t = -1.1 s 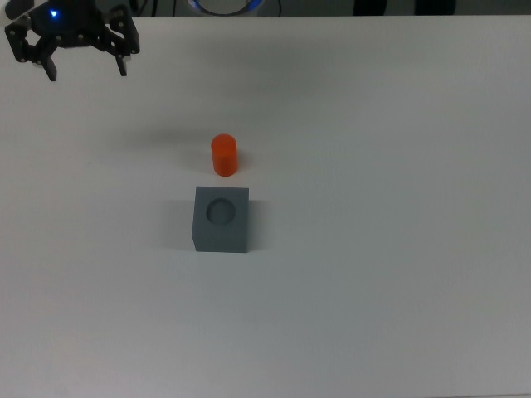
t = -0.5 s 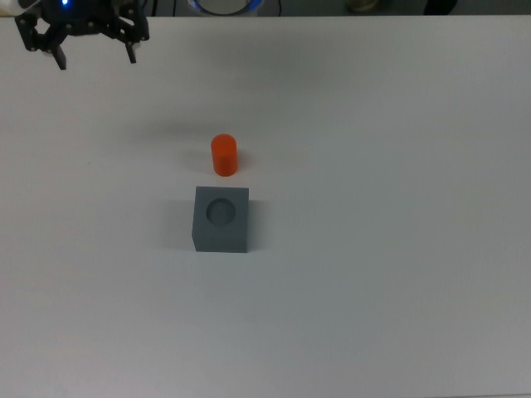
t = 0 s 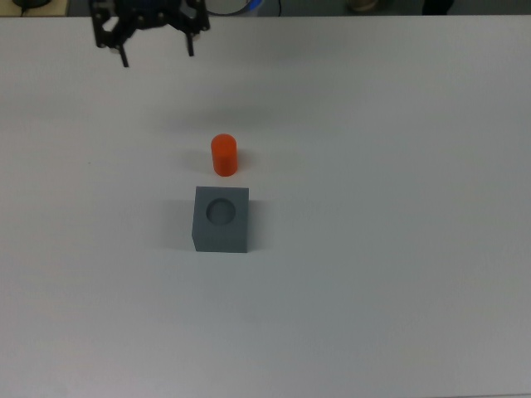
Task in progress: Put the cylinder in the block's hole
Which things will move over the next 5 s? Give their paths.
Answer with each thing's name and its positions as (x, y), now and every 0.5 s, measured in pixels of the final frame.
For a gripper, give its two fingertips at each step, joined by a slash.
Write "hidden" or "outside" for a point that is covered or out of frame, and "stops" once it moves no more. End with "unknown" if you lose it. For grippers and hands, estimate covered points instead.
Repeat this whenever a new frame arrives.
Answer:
orange cylinder: (224, 155) (224, 155) (226, 154) (230, 155) (222, 169) (211, 191) (213, 208) (217, 216) stops
gray block with round hole: (221, 220) (221, 220) (221, 220) (221, 220) (220, 225) (219, 233) stops
gripper: (133, 65)/(192, 55) (189, 116)/(236, 100) (200, 146)/(243, 129) (221, 150)/(243, 140) (209, 160)/(236, 151) (195, 188)/(224, 180) (197, 200)/(226, 193) (199, 208)/(231, 200) (135, 116)/(195, 105) (94, 96)/(155, 91) (90, 91)/(151, 86)

